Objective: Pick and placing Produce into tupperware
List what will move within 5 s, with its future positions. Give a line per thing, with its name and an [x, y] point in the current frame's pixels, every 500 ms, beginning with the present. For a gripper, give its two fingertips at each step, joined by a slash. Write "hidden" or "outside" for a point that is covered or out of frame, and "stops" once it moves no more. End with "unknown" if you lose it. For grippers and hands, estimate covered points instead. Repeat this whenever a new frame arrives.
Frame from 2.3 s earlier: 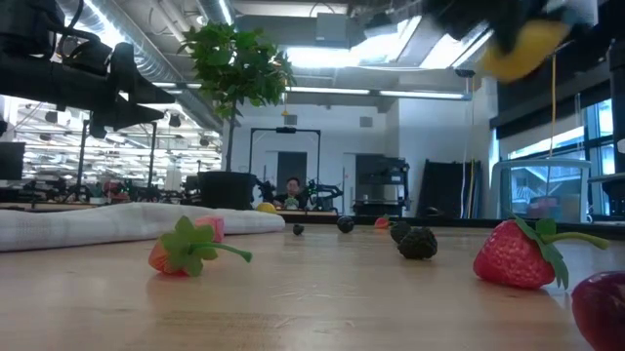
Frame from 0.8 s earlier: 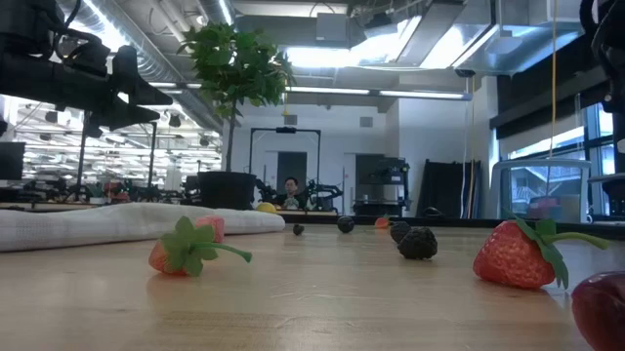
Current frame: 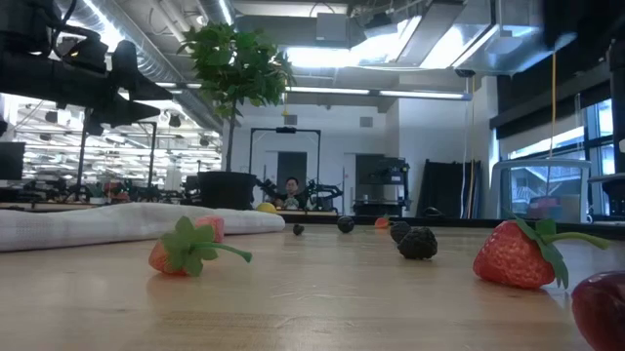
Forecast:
blackberry: [401, 232] [401, 232] [401, 232] [401, 232] [400, 231] [385, 231] [372, 231] stops
robot's right gripper: [542, 55]/[569, 71] [404, 132]/[432, 147] [377, 197]/[400, 206] [391, 244]/[413, 245] [400, 248]/[413, 248] [406, 249]/[410, 249] [404, 247]/[407, 247] [383, 234]/[403, 238] [351, 223]/[374, 230] [364, 244]/[381, 246] [373, 247]/[383, 248]

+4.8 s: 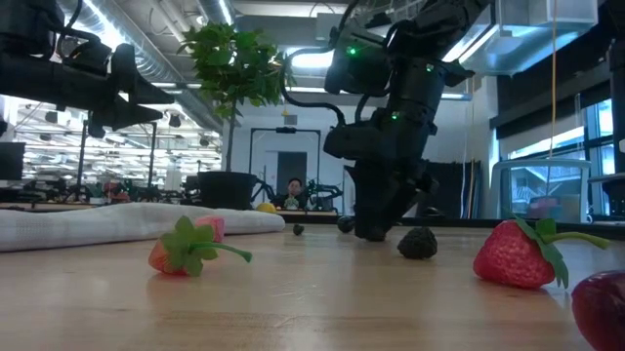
blackberry: [373, 231] [376, 230] [461, 134] hidden hidden hidden hidden hidden hidden hidden hidden
robot's right gripper: [369, 246]/[383, 247] [375, 248]/[383, 248] [416, 181]/[424, 184] [572, 54]/[581, 64] outside outside outside [545, 42]/[538, 76] [518, 166]/[491, 181] [536, 194]/[505, 204] [561, 192]/[503, 205]

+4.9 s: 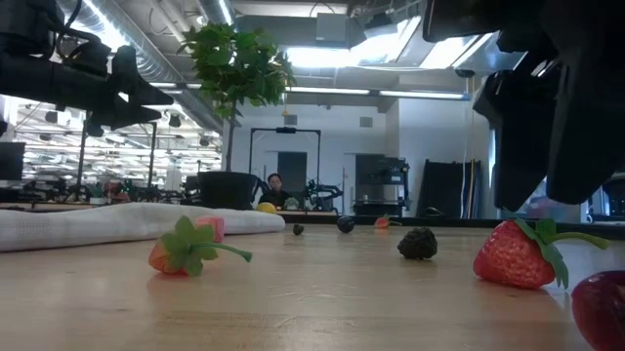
large red strawberry: [520, 253] [520, 253] [520, 253] [520, 253] [552, 244] [593, 92] hidden hidden hidden hidden hidden
robot's right gripper: [561, 193]/[505, 206] [534, 193]/[487, 201] [544, 275]/[495, 254] [552, 327]/[505, 291] [545, 306]/[523, 291] [599, 104]/[590, 116] outside outside outside outside outside/[519, 93]

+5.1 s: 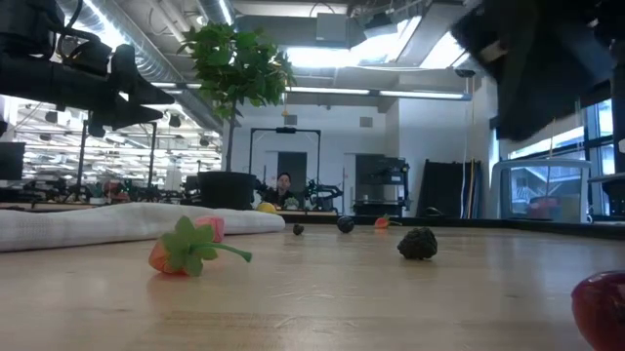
robot's right gripper: outside/[515, 126] outside/[482, 184] outside/[515, 245] outside/[517, 277] outside/[531, 311] outside/[547, 279] [605, 68]/[576, 90] outside outside outside outside

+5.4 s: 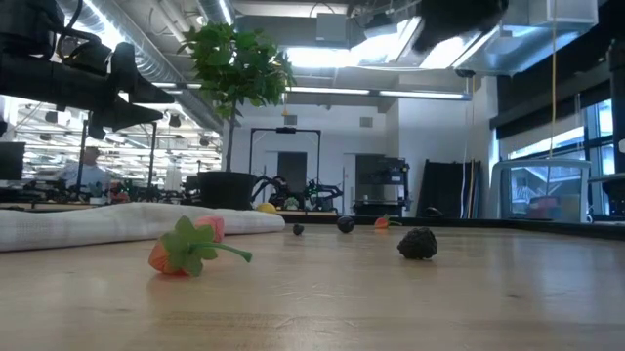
blackberry: [418, 244] [418, 244] [418, 244] [418, 244] [418, 244] [418, 244] [418, 244] [417, 243] [428, 212] [459, 134] hidden
robot's right gripper: [424, 17]/[418, 50] [397, 146]/[401, 157] [405, 174]/[418, 189] [357, 137]/[373, 166] [390, 112]/[386, 151] [396, 139]/[392, 160] [424, 240]/[411, 237] [425, 257]/[414, 250] [420, 255]/[416, 252] [428, 162]/[431, 169] outside

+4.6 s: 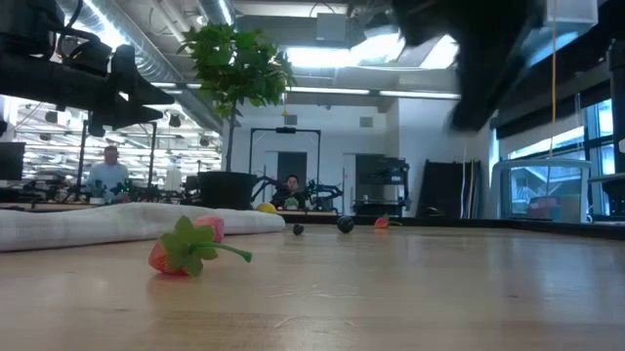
robot's right gripper: [468, 121]/[472, 130] outside outside outside [421, 25]/[450, 43] [379, 113]/[400, 121] [364, 184]/[383, 189] [370, 212]/[389, 214] [368, 206]/[386, 207] [373, 220]/[392, 220] [373, 220]/[392, 220]

